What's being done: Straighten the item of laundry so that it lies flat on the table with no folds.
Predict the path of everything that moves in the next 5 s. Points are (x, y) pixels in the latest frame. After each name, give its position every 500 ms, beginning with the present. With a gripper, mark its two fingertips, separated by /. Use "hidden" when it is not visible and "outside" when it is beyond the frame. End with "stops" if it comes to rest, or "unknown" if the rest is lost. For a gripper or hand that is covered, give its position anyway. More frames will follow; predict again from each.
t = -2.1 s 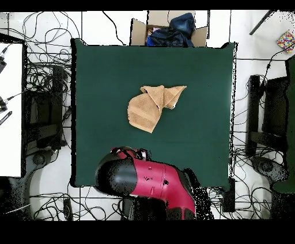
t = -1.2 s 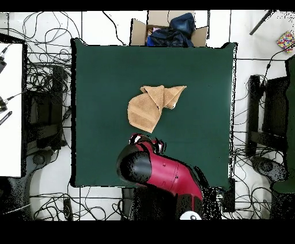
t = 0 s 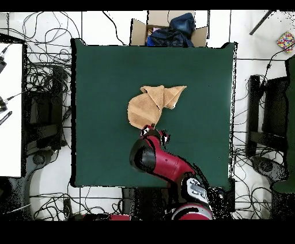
gripper: (154, 125)/(161, 128) (148, 122)/(155, 125) (140, 120)/(147, 123) (139, 117)/(145, 120) (135, 114)/(142, 118) (145, 110)/(152, 114) (153, 112)/(159, 116) (153, 116)/(160, 119) (159, 118)/(162, 119) (160, 118)/(160, 118) (160, 118)/(160, 118)

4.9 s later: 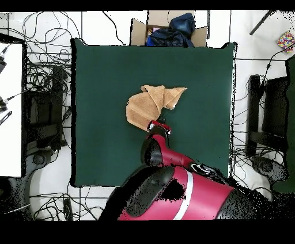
gripper: (160, 118)/(160, 118) (160, 117)/(160, 117) (160, 117)/(160, 117) (160, 111)/(160, 111) (157, 110)/(164, 112) (155, 109)/(163, 112) (154, 109)/(162, 112) (146, 109)/(154, 112) (143, 108)/(151, 111) (146, 108)/(154, 111) (145, 109)/(153, 112)

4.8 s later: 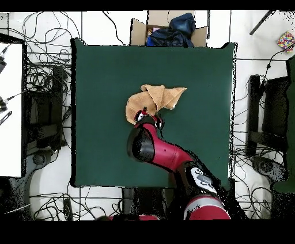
gripper: (146, 108)/(154, 111) (143, 111)/(151, 114) (141, 114)/(149, 117) (141, 115)/(148, 118) (143, 115)/(151, 117) (147, 110)/(155, 113) (150, 106)/(158, 109) (156, 108)/(164, 111) (157, 114)/(165, 117) (153, 117)/(161, 120) (153, 118)/(160, 121)

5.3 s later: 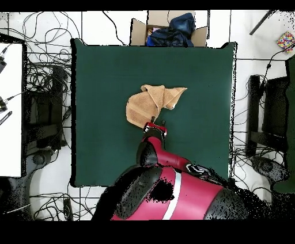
gripper: (153, 118)/(160, 120) (150, 111)/(158, 113) (154, 109)/(161, 111) (154, 110)/(161, 113) (155, 110)/(160, 112) (157, 110)/(157, 110) (157, 110)/(157, 110) (157, 110)/(157, 110) (154, 111)/(154, 111) (152, 113)/(152, 113) (153, 121)/(153, 121)

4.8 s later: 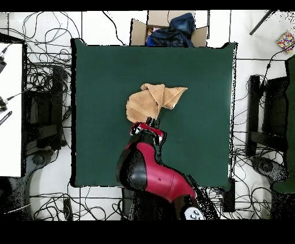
gripper: (152, 118)/(152, 118) (155, 121)/(155, 121) (152, 121)/(160, 124) (152, 123)/(160, 126) (150, 123)/(158, 126) (143, 121)/(150, 123) (142, 118)/(149, 121) (142, 114)/(149, 117) (142, 110)/(150, 113) (145, 107)/(153, 110) (149, 108)/(157, 110)

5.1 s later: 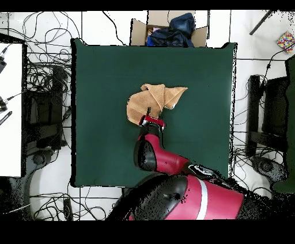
tan towel: (152, 103) (152, 103) (152, 103) (152, 103) (152, 103) (152, 103) (152, 103) (152, 103) (152, 99) (151, 92) (152, 87)
gripper: (149, 108)/(157, 111) (150, 108)/(157, 110) (150, 107)/(158, 110) (151, 107)/(159, 110) (154, 109)/(162, 111) (155, 111)/(163, 113) (155, 113)/(163, 115) (155, 111)/(162, 113) (154, 108)/(162, 109) (154, 95)/(162, 96) (157, 87)/(165, 87)

